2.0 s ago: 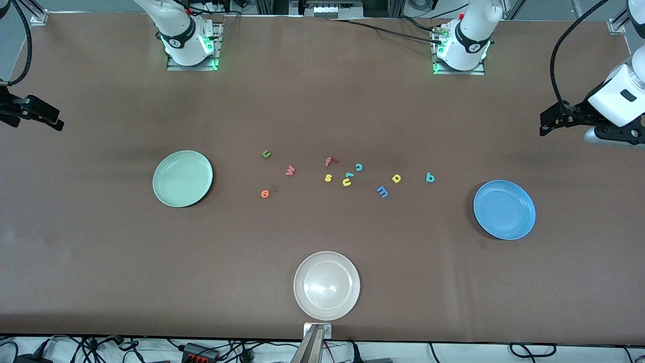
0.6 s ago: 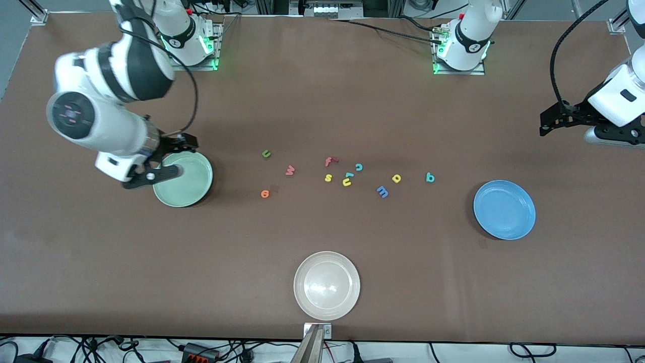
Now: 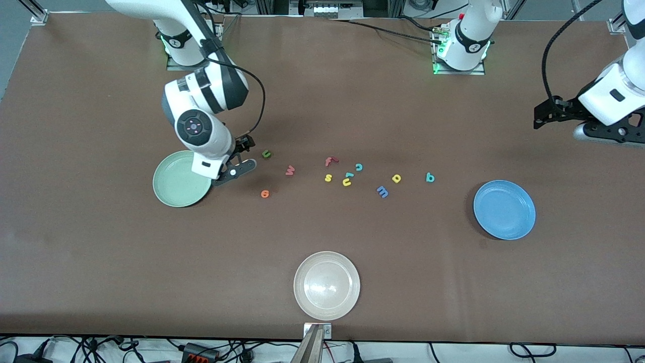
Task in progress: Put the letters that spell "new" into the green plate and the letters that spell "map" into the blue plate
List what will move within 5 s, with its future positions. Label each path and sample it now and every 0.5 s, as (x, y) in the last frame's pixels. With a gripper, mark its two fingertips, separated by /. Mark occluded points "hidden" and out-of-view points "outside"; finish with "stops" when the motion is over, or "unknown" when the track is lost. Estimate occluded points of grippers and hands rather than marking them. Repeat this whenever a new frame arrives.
robot's left gripper: (535, 126)/(575, 131) (514, 126)/(553, 133) (461, 157)/(493, 168) (422, 176)/(448, 190) (396, 175)/(418, 190) (389, 168)/(410, 184) (385, 168)/(405, 182) (393, 177)/(403, 183) (397, 180)/(403, 184) (441, 179)/(449, 183) (485, 193)/(493, 198)
robot's right gripper: (219, 162)/(245, 150) (245, 159)/(267, 146) (254, 160)/(270, 150) (256, 159)/(270, 150) (258, 158)/(271, 150) (261, 157)/(268, 152) (260, 159)/(266, 155) (200, 172)/(208, 169) (181, 178)/(189, 176) (179, 184)/(194, 181) (202, 204)/(230, 195)

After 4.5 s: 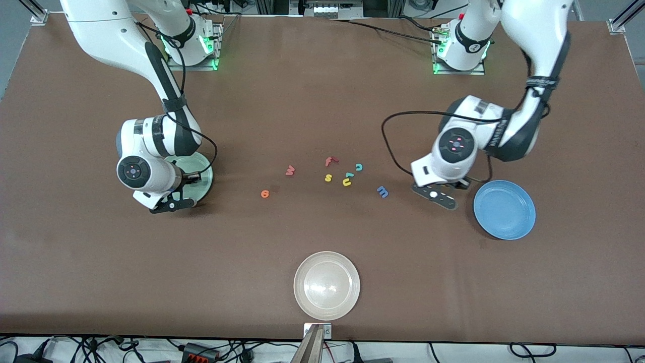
robot's left gripper: (438, 179)/(446, 183) (484, 192)/(492, 196) (493, 201)/(505, 210) (475, 189)/(499, 203) (444, 181)/(470, 185) (424, 179)/(449, 182) (420, 176)/(442, 181) (428, 179)/(436, 181) (444, 180)/(452, 181) (480, 191)/(488, 194) (500, 197)/(509, 201)
robot's right gripper: (180, 183)/(193, 181) (199, 204)/(227, 195) (242, 212)/(266, 198) (257, 209)/(269, 185) (259, 203)/(266, 182) (260, 204)/(265, 184) (259, 206)/(264, 186) (262, 204)/(266, 189) (262, 201)/(265, 192) (259, 199)/(262, 191) (215, 190)/(219, 182)

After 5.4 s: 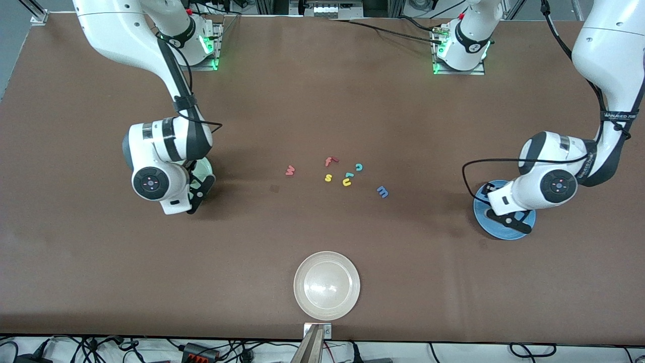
blue letter m: (382, 192) hidden hidden hidden (382, 192) hidden hidden hidden hidden hidden (490, 217)
robot's left gripper: (487, 195)/(506, 203) (435, 187)/(461, 200) (387, 186)/(415, 186) (376, 200)/(398, 188) (377, 196)/(390, 188) (378, 195)/(384, 191) (397, 193)/(405, 191) (450, 203)/(459, 204) (492, 213)/(501, 216) (481, 212)/(508, 222) (500, 201)/(533, 211)
robot's right gripper: (184, 181)/(188, 174) (190, 175)/(194, 168) (189, 178)/(198, 164) (216, 185)/(234, 165) (253, 177)/(277, 165) (258, 172)/(284, 173) (278, 170)/(303, 174) (282, 170)/(300, 174) (282, 169)/(299, 173) (286, 170)/(295, 173) (286, 173)/(293, 174)

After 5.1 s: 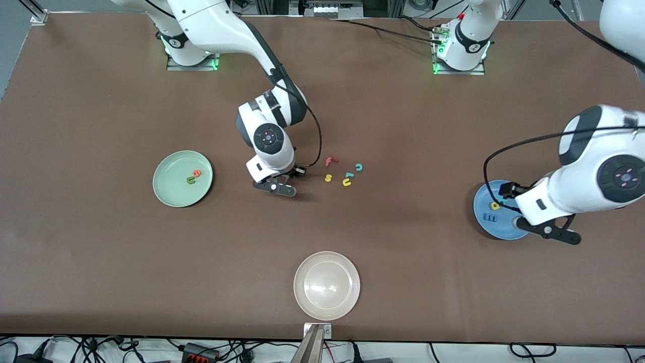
robot's left gripper: (506, 195)/(541, 205) (527, 171)/(567, 178) (546, 139)/(588, 140) (547, 128)/(588, 129) stops
robot's right gripper: (283, 174)/(290, 176) (209, 179)/(218, 180) (177, 172)/(185, 172) (171, 177)/(179, 177) (165, 180)/(180, 180) (150, 179)/(179, 179) (147, 187)/(176, 188) (133, 190)/(164, 192) (44, 155)/(82, 160) (6, 140)/(46, 145) (15, 140)/(56, 143)

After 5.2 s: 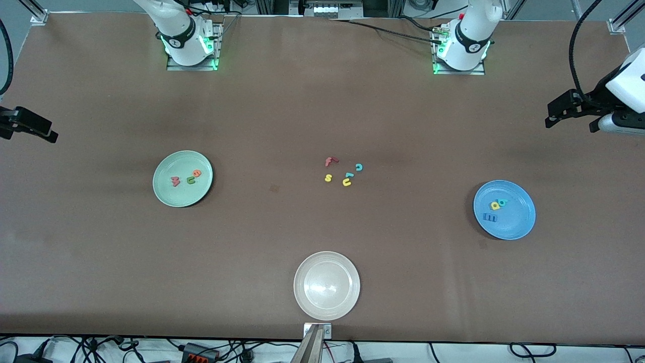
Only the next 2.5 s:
robot's right gripper: (14, 136)/(55, 139) (27, 112)/(67, 115) stops

